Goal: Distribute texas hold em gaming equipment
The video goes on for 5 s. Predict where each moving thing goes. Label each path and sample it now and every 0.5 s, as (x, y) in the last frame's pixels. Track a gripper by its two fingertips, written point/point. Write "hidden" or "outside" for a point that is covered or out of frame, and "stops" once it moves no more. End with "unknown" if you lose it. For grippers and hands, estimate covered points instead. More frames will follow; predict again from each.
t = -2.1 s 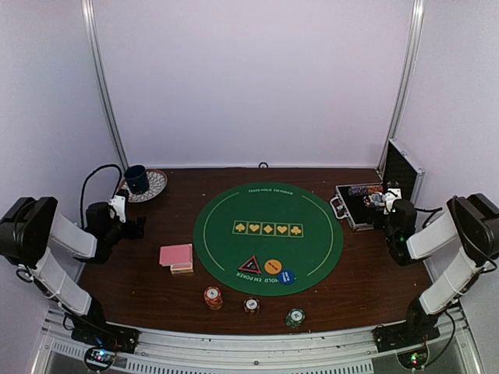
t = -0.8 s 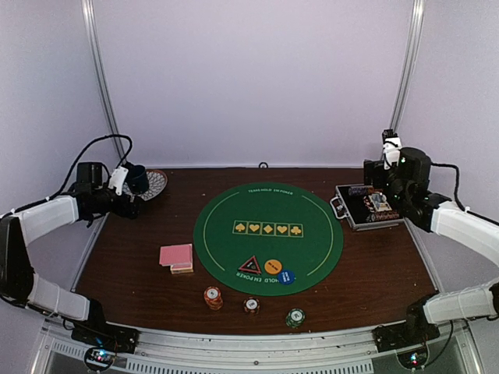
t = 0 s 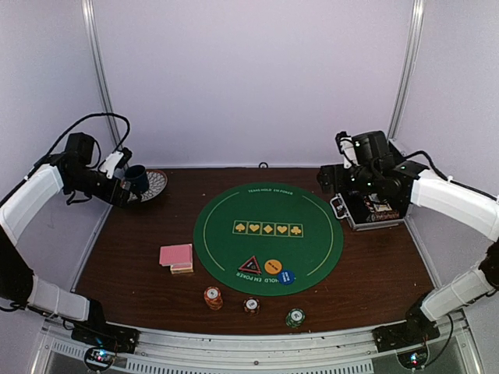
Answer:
black and red triangular button: (250, 266) (250, 266) (250, 266) hidden (248, 268) (241, 264) (227, 252) (217, 241) stops
robot's left gripper: (122, 191)/(141, 199) (123, 193)/(142, 200) (125, 199)/(142, 206) stops
robot's right gripper: (318, 177)/(347, 174) (261, 225)/(285, 213) (252, 246)/(270, 236) (247, 275)/(263, 264) (249, 279)/(261, 270) (243, 275)/(250, 270) (228, 259)/(234, 255) (218, 250)/(225, 245) (231, 253)/(250, 238) (273, 275)/(294, 262) (267, 273)/(287, 262)

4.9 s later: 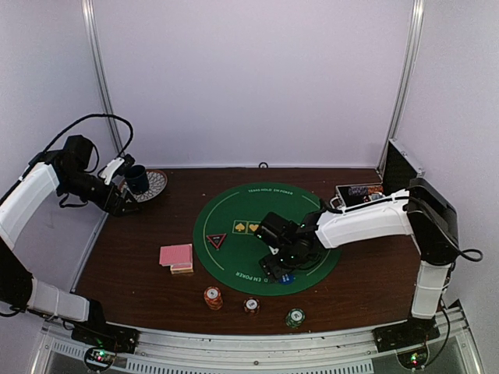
orange round button: hidden hidden hidden hidden (262, 207) (260, 199) (260, 199) hidden hidden hidden (271, 196)
robot's right gripper: (267, 273)/(288, 261) (266, 272)/(280, 264) (268, 238)/(277, 234) (259, 217)/(268, 214) (265, 211)/(276, 207) (264, 205)/(279, 200) (247, 197)/(268, 191) (254, 202)/(273, 196) (262, 201)/(276, 198) (273, 201)/(293, 197) (263, 253)/(283, 244)

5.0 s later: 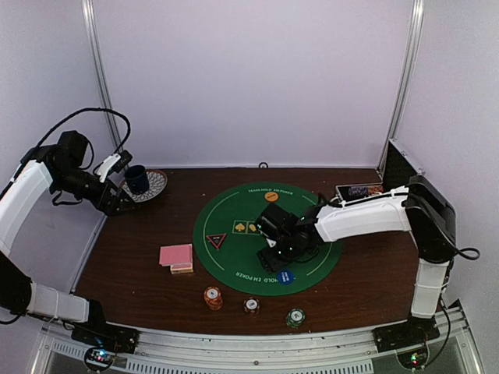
robot's right gripper: (264, 264)/(283, 255) (280, 278)/(298, 269) (275, 276)/(295, 266) (274, 280)/(291, 272) (286, 275)/(301, 269) (298, 274)/(317, 267) (293, 280)/(316, 265) (287, 316)/(309, 298) (287, 323)/(304, 309) (289, 322)/(301, 312) (290, 317)/(301, 308)

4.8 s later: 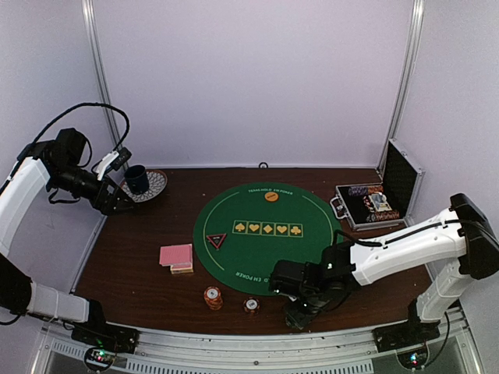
robot's right gripper: (291, 321)/(301, 311) (285, 291)/(297, 283) (275, 219)/(286, 216) (269, 206)/(280, 203) (271, 213)/(286, 209) (268, 211)/(287, 206) (277, 259)/(302, 244) (288, 307)/(311, 293) (287, 318)/(306, 305) (289, 324)/(304, 312) (288, 324)/(303, 312)

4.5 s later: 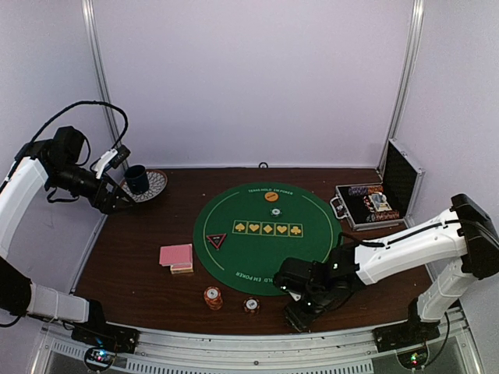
robot's right gripper: (289, 324)/(304, 312) (288, 324)/(303, 312) (289, 326)/(304, 313) (289, 324)/(301, 314) (290, 322)/(300, 313) (264, 295)/(275, 286) (227, 264)/(237, 257) (222, 256)/(232, 250) (224, 255)/(244, 242) (269, 292)/(293, 273) (282, 320)/(307, 299)

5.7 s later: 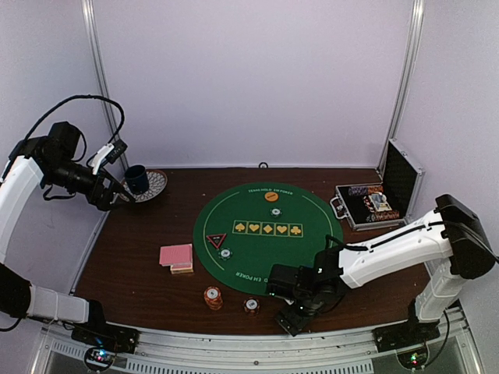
green poker chips: hidden (293, 317) hidden hidden hidden hidden (302, 313) stops
robot's right gripper: (284, 328)/(305, 309) (288, 320)/(306, 304) (292, 319)/(310, 304) (296, 318)/(308, 307) (295, 319)/(310, 306) (296, 318)/(308, 308) (296, 316)/(307, 306) (304, 267)/(316, 261) (313, 263)/(324, 259) (311, 264)/(329, 257) (282, 256)/(305, 243)

